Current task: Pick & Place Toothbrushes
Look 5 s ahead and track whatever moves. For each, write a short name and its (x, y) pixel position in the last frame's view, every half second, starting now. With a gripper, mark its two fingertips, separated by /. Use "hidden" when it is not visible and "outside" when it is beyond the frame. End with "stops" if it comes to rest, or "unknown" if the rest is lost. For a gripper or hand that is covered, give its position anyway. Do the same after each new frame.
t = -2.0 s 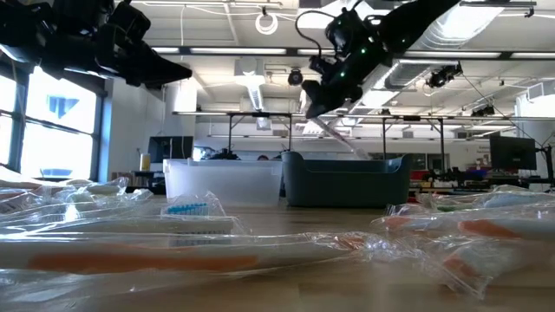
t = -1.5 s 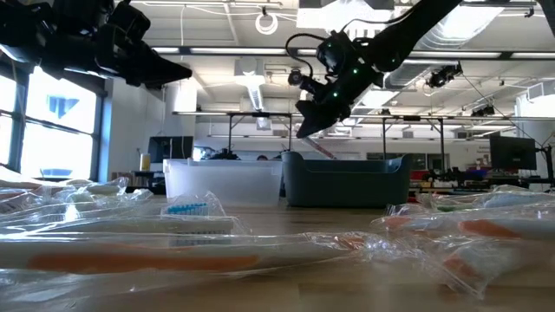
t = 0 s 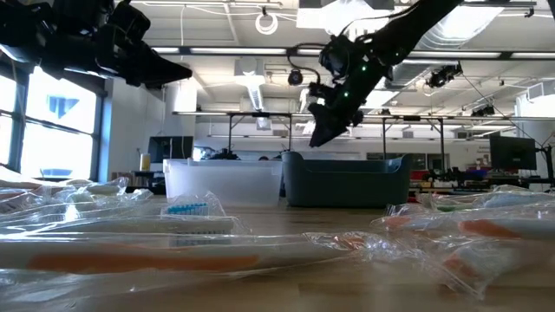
robot's left gripper: (193, 73)/(193, 73) (193, 72)/(193, 72) (192, 72)/(192, 72) (193, 73)/(193, 73) (193, 73)/(193, 73) (194, 66)/(194, 66) (195, 57)/(195, 57) (196, 52)/(196, 52) stops
robot's right gripper: (312, 145)/(317, 144) (324, 101)/(328, 103) (361, 98)/(365, 101) (390, 103)/(394, 107) (403, 98)/(403, 99) (426, 81)/(426, 81) (455, 31)/(455, 31) outside outside outside outside

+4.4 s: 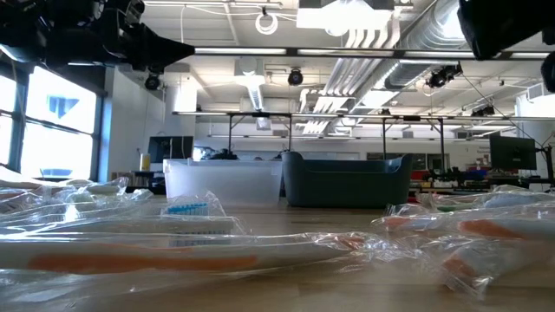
wrapped blue toothbrush: (529, 201) (529, 201) (529, 201) (530, 202) (534, 203) (539, 205) (522, 139) (495, 89) (435, 103) (387, 96) (340, 90)
robot's left gripper: (196, 49)/(196, 49) (196, 49)/(196, 49) (196, 49)/(196, 49) (196, 49)/(196, 49) (196, 49)/(196, 49) (196, 49)/(196, 49) (196, 49)/(196, 49) (196, 50)/(196, 50) (195, 57)/(195, 57) (199, 75)/(199, 75) (217, 96)/(217, 96)
robot's right gripper: outside outside outside outside outside outside outside (492, 95)/(492, 96) (412, 109)/(412, 109) (359, 114)/(359, 114) (321, 95)/(321, 95)

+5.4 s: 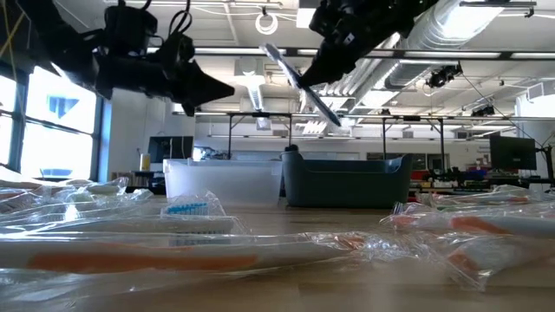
wrapped blue toothbrush: (302, 85) (292, 86) (281, 87) (273, 88) (270, 84) (269, 82) (269, 82) (269, 82) (266, 87) (263, 94) (244, 119)
robot's left gripper: (237, 91)/(237, 91) (248, 90)/(249, 87) (256, 73)/(256, 65) (258, 69)/(257, 60) (260, 63)/(261, 55) (260, 63)/(261, 55) (261, 60)/(261, 58) (261, 59)/(261, 59) (261, 61)/(261, 60) (255, 72)/(255, 71) (243, 98)/(243, 98)
robot's right gripper: (298, 84)/(298, 85) (277, 92)/(277, 92) (271, 85)/(271, 85) (268, 81)/(268, 81) (265, 77)/(265, 78) (265, 77)/(265, 77) (265, 77)/(265, 77) (265, 77)/(265, 77) (264, 74)/(266, 80) (299, 55)/(298, 68) (325, 74)/(323, 87)

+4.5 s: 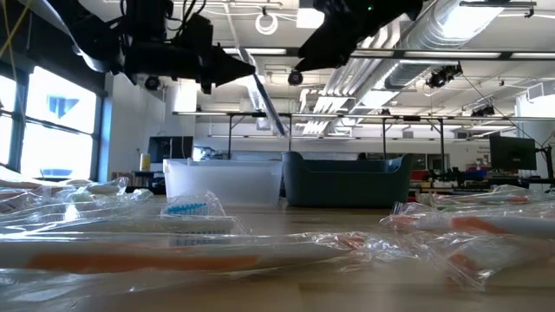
wrapped blue toothbrush: (263, 94) (244, 119) (228, 138) (229, 158) (229, 163) hidden hidden hidden hidden hidden hidden
robot's left gripper: (255, 72)/(255, 71) (243, 98)/(243, 98) (232, 122)/(233, 122) (239, 153)/(239, 153) (242, 152)/(243, 155) (246, 144)/(248, 147) (247, 144)/(249, 145) (250, 143)/(251, 143) (243, 140)/(243, 140) (237, 115)/(237, 115) (232, 100)/(232, 100)
robot's right gripper: (299, 55)/(298, 68) (325, 74)/(323, 87) (335, 82)/(334, 95) (334, 81)/(333, 94) (334, 81)/(333, 94) (334, 81)/(332, 94) (332, 85)/(331, 92) (332, 86)/(332, 87) (352, 95)/(352, 95) (369, 69)/(369, 69) (377, 70)/(377, 71)

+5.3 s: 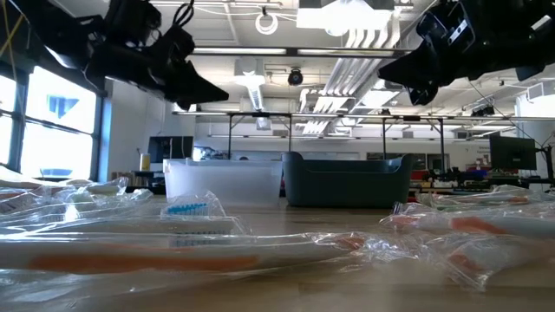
robot's left gripper: (229, 95)/(229, 95) (219, 88)/(219, 88) (200, 99)/(200, 99) (159, 95)/(159, 95) (116, 100)/(116, 100) (64, 106)/(64, 106) (57, 119)/(67, 112) (13, 143)/(34, 134) (10, 163)/(31, 157) (11, 180)/(32, 177) (7, 187)/(29, 184)
robot's right gripper: (378, 72)/(378, 72) (384, 63)/(384, 63) (382, 54)/(382, 54) (380, 39)/(380, 39) (370, 56)/(370, 56) (369, 63)/(369, 63) stops

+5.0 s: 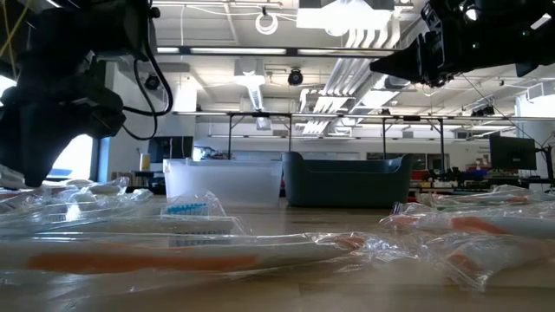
wrapped orange toothbrush with yellow bristles: (30, 184) (32, 185) (42, 185) (52, 147) (114, 95) (155, 78) (186, 57) (219, 73) (249, 86) (253, 88) (255, 88)
robot's left gripper: (7, 187)/(29, 184) (14, 185)/(22, 184) (9, 182)/(9, 182) (29, 142)/(29, 142) (107, 100)/(107, 100) (151, 83)/(151, 83) (181, 74)/(181, 74) (217, 89)/(217, 89) (248, 104)/(248, 104) stops
robot's right gripper: (370, 67)/(369, 67) (370, 67)/(369, 67) (370, 67)/(369, 67) (370, 67)/(369, 67) (370, 67)/(369, 67) (369, 67)/(369, 67) (369, 59)/(369, 59) (355, 60)/(355, 60) (341, 57)/(341, 57) (306, 70)/(306, 72) (271, 71)/(276, 79)

